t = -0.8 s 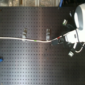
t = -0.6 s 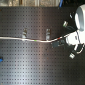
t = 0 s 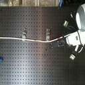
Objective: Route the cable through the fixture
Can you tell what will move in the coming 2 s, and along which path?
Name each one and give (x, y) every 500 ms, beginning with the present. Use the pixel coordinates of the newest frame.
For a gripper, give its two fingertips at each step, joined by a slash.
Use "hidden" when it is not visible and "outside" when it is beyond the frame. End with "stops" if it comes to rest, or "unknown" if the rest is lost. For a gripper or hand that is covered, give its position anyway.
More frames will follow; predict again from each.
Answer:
white cable with colored markers: (39, 41) (38, 41) (37, 41) (36, 41) (35, 41)
robot's right gripper: (75, 38)/(76, 38) (73, 37)/(74, 37) (71, 38)/(72, 37) (71, 36)/(72, 36) (70, 35)/(71, 35)

